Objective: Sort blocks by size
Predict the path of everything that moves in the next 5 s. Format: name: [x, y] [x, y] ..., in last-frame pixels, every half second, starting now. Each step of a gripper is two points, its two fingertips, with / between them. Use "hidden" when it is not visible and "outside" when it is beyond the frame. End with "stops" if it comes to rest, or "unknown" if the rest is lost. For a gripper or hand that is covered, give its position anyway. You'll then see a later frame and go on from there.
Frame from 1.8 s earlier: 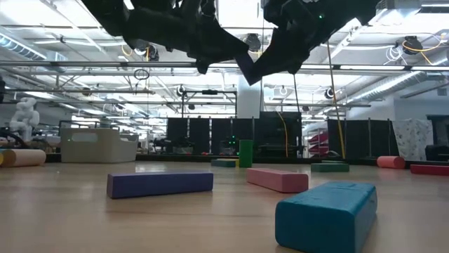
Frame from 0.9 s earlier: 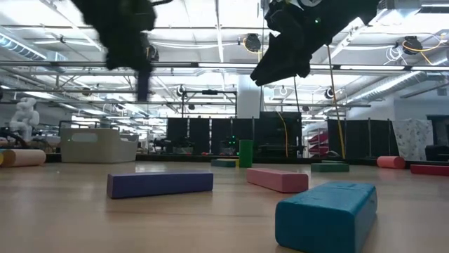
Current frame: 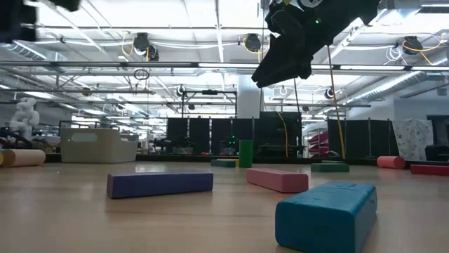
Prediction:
long red block: [433, 170] [433, 170] [433, 170] [433, 170] [433, 170] [410, 163] [382, 153] [354, 144] [321, 103] [286, 53] [256, 11]
robot's left gripper: [5, 41]/[2, 33] outside outside outside outside outside outside [41, 13]/outside [113, 0]/outside [181, 8]/outside [197, 26]/[216, 9]
robot's right gripper: [252, 80]/[257, 85] [257, 85]/[261, 90] [271, 102]/[276, 106] [405, 129]/[400, 123] [436, 170]/[429, 159] [430, 180]/[430, 169] [426, 176]/[426, 174] [348, 145]/[350, 146] [280, 56]/[279, 62] [262, 12]/[260, 19] outside

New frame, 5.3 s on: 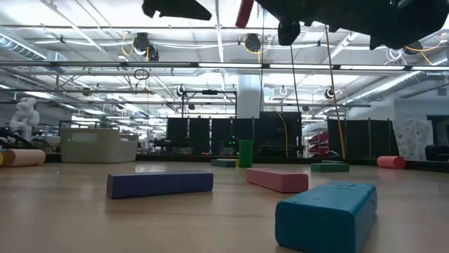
long red block: [247, 4] [234, 1] [234, 1] [233, 4] [231, 8] [229, 11] hidden hidden hidden hidden hidden
robot's left gripper: [212, 16]/outside [235, 16]/outside [241, 6]/outside [241, 7]/outside [240, 8]/[247, 0] [235, 17]/[241, 10] [179, 38]/[184, 30] [45, 73]/[43, 64] outside outside outside
robot's right gripper: outside outside outside outside outside outside [274, 82]/[284, 88] [293, 111]/[305, 113] [295, 112]/[307, 114] [298, 118]/[311, 120] [322, 138]/[324, 138]

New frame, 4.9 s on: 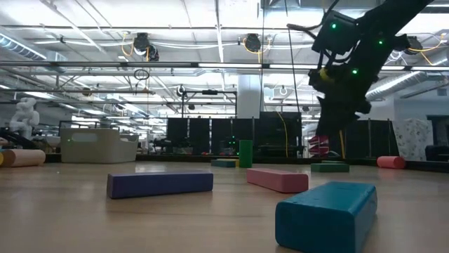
dark green block: [330, 168] [330, 168] [330, 168] [330, 168] [332, 168] [297, 155] [251, 97] [246, 83] [246, 82] [246, 82] [213, 92]
robot's left gripper: outside outside [62, 57]/[58, 47] [109, 58]/[113, 56] [139, 100]/[144, 105] [194, 113]/[196, 113] [228, 93]/[227, 89] [235, 74]/[234, 68] [236, 71]/[235, 64] [236, 70]/[235, 66] [209, 83]/[209, 78]
robot's right gripper: [318, 136]/[326, 138] [341, 157]/[333, 153] [344, 177]/[334, 171] [341, 176]/[332, 170] [339, 176]/[333, 173] [302, 158]/[301, 159] [251, 101]/[252, 105] [245, 88]/[245, 92] [243, 84]/[244, 88] [243, 84]/[243, 88] [244, 88]/[245, 94]

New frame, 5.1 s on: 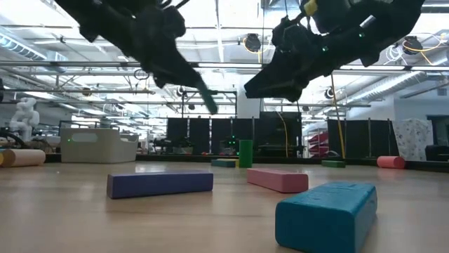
dark green block: [205, 95] [135, 82] hidden hidden hidden hidden hidden hidden hidden hidden hidden
robot's left gripper: [198, 84]/[198, 79] [136, 73]/[131, 65] [26, 50]/[10, 32] outside outside outside outside outside [18, 60]/outside [64, 42]/[52, 33] [72, 45]/[62, 37]
robot's right gripper: [243, 89]/[245, 95] [245, 93]/[247, 99] [247, 99]/[251, 105] [247, 99]/[250, 105] [247, 99]/[251, 105] [247, 99]/[250, 105] [247, 103]/[251, 108] [271, 133]/[279, 136] [313, 158]/[323, 158] [333, 161]/[343, 160] [333, 164]/[343, 163]

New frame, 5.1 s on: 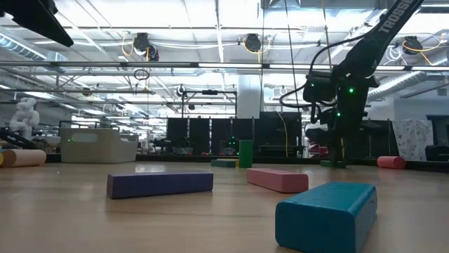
flat green block: [333, 164] [329, 164] [283, 147] [236, 92] [212, 44] [208, 28] [208, 28] [208, 30] [201, 38] [159, 64] [69, 64]
robot's left gripper: [72, 45]/[63, 37] [95, 48]/[94, 43] [107, 70]/[108, 70] [141, 54]/[144, 52] [171, 38]/[171, 34] [198, 42]/[199, 39] [207, 34]/[207, 27] [207, 33]/[207, 28] [205, 37]/[206, 33] [170, 59]/[171, 55] [76, 75]/[71, 68]
robot's right gripper: [333, 166]/[344, 165] [333, 166]/[338, 165] [289, 151]/[292, 150] [241, 99]/[243, 99] [221, 48]/[222, 49] [220, 44]/[220, 45] [219, 45]/[219, 46] [220, 46]/[220, 47] [219, 48]/[221, 52] [230, 79]/[235, 81] [234, 87]/[240, 89]

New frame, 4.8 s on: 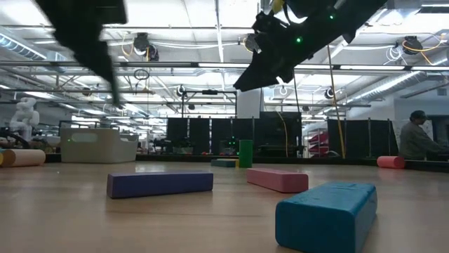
flat green block: [113, 84] [4, 34] hidden hidden hidden hidden hidden hidden hidden hidden hidden
green cylinder: [246, 154] [246, 154] [246, 154] [246, 154] [246, 154] [246, 154] [246, 154] [236, 158] [229, 161] stops
dark teal block: [223, 163] [223, 163] [223, 163] [223, 163] [223, 163] [223, 163] [223, 163] [216, 163] [210, 163] stops
robot's left gripper: [114, 82]/[112, 78] outside outside outside outside outside [83, 56]/[79, 45] [123, 50]/[129, 44] [125, 52]/[133, 47] [128, 53]/[133, 50] [129, 68]/[136, 65]
robot's right gripper: [235, 87]/[240, 89] [228, 94]/[234, 97] [203, 104]/[209, 107] [201, 99]/[207, 102] [220, 114]/[228, 118] [244, 140]/[252, 143] [238, 155]/[246, 155] [248, 168]/[256, 167] [243, 166]/[248, 165] [244, 165]/[247, 164] [240, 128]/[242, 125]

